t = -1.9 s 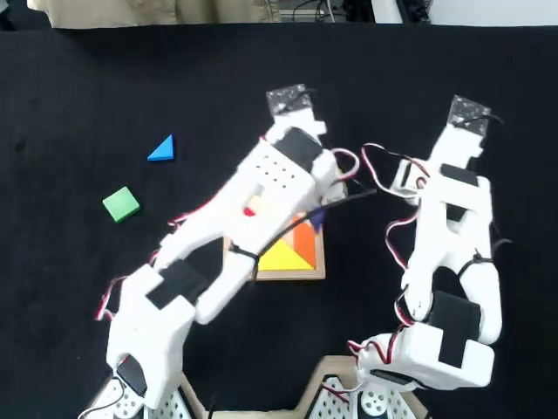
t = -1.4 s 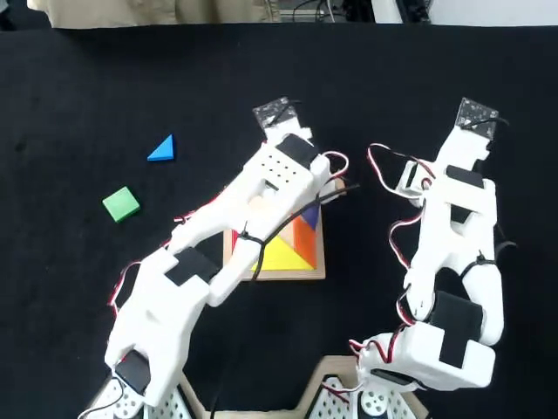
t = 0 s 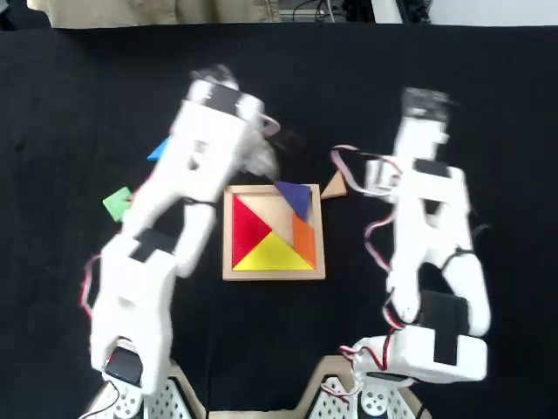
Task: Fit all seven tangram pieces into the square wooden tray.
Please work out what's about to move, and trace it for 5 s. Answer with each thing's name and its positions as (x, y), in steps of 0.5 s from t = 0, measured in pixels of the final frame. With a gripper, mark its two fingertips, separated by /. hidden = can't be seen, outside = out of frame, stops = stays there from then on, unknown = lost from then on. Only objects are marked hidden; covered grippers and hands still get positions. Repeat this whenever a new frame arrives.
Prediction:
large red triangle: (247, 231) (247, 231) (247, 231) (247, 231) (247, 231) (247, 231) (247, 229) (248, 225) (248, 225) (248, 225) (249, 218)
left gripper: (277, 176)/(251, 175) (162, 173)/(119, 191) (130, 179)/(90, 199) (118, 187)/(87, 205) (118, 187)/(87, 205) (118, 187)/(87, 205) (118, 187)/(87, 205) (122, 190)/(91, 209) (138, 196)/(104, 216) stops
right gripper: (402, 201)/(416, 203) (326, 196)/(339, 194) (307, 194)/(319, 190) (302, 191)/(314, 188) (293, 185)/(306, 181) (281, 194)/(294, 189) (273, 200)/(285, 195) (294, 192)/(307, 188) (336, 188)/(349, 187) (330, 175)/(344, 173) (326, 177)/(340, 175)

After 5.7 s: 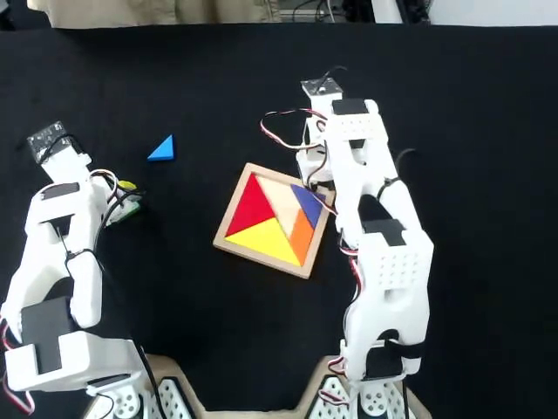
square wooden tray: (275, 221) (274, 221) (267, 223) (256, 227) stops
large red triangle: (250, 209) (250, 209) (241, 216) (228, 227) stops
large yellow triangle: (267, 240) (266, 241) (262, 245) (255, 251) stops
orange parallelogram: (302, 237) (301, 237) (295, 236) (286, 234) stops
purple triangle: (310, 203) (309, 203) (297, 201) (280, 198) stops
small tan triangle: hidden hidden hidden hidden hidden hidden hidden (344, 187) hidden (356, 209) (352, 215)
right gripper: (321, 181)/(334, 178) (322, 188)/(335, 185) (305, 187)/(318, 184) (278, 189)/(291, 184) (271, 201)/(283, 196) (294, 189)/(307, 185) (318, 178)/(331, 174) (335, 171)/(349, 168) (329, 185)/(343, 182) (324, 209)/(340, 204) (345, 227)/(362, 219)

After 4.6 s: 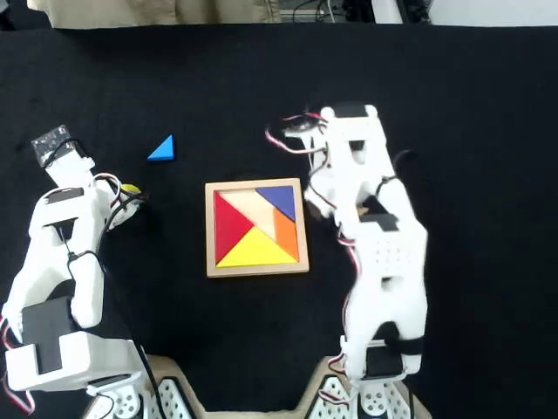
small tan triangle: (356, 209) (350, 216) (343, 206) (335, 194) (330, 183) stops
right gripper: (323, 215)/(340, 209) (350, 230)/(367, 222) (351, 211)/(367, 204) (345, 194)/(361, 188) (340, 183)/(357, 177) (332, 177)/(353, 175) (324, 171)/(349, 175) (320, 171)/(344, 176) (317, 175)/(338, 180) stops

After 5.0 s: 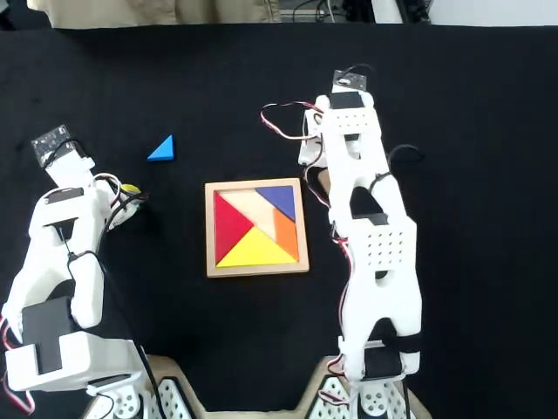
small tan triangle: (328, 180) (323, 176) (324, 162) (302, 185) (280, 207) (270, 217) (267, 218) (265, 220) stops
right gripper: (321, 173)/(338, 179) (317, 169)/(335, 175) (318, 155)/(336, 161) (292, 180)/(311, 180) (267, 206)/(286, 199) (255, 216)/(275, 207) (252, 216)/(271, 208) (248, 213)/(266, 205) (244, 201)/(259, 197) (276, 202)/(289, 198) (269, 212)/(280, 208)

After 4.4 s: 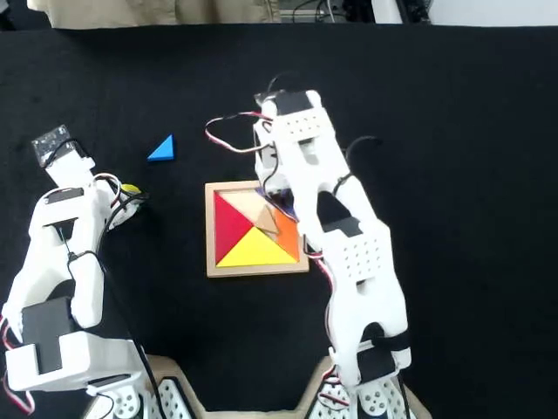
green square: (121, 204) (121, 204) (121, 204) (121, 204) (121, 204) (121, 204) (121, 204) (121, 204) (126, 203) (149, 198) (214, 186)
left gripper: (142, 198)/(107, 219) (142, 198)/(107, 219) (142, 198)/(107, 219) (142, 198)/(107, 219) (142, 198)/(107, 219) (144, 188)/(100, 202) (143, 192)/(101, 212) (144, 196)/(105, 221) (149, 192)/(111, 217) (168, 189)/(131, 207) (233, 183)/(197, 184)
right gripper: (277, 200)/(290, 196) (270, 210)/(282, 206) (261, 216)/(272, 211) (252, 216)/(264, 212) (257, 180)/(270, 175) (325, 167)/(340, 164) (343, 200)/(357, 198) (344, 226)/(357, 223) (343, 227)/(357, 225) (343, 228)/(357, 226) (357, 225)/(371, 223)

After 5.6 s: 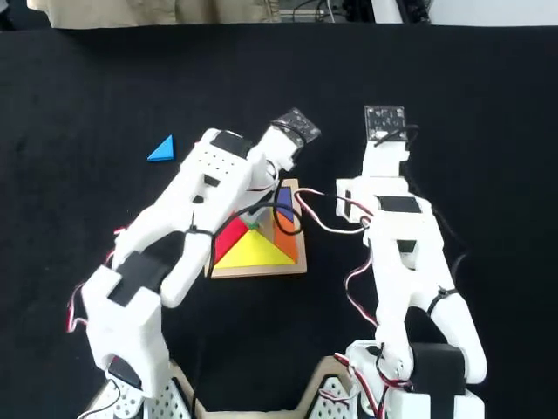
left gripper: (263, 224)/(235, 202) (266, 224)/(236, 196) (236, 188)/(209, 175) (239, 203)/(216, 188) (197, 164)/(168, 156) (179, 158)/(151, 147) (176, 158)/(147, 144) (182, 160)/(152, 144) (184, 160)/(151, 144) (182, 160)/(152, 144) (180, 158)/(153, 143)

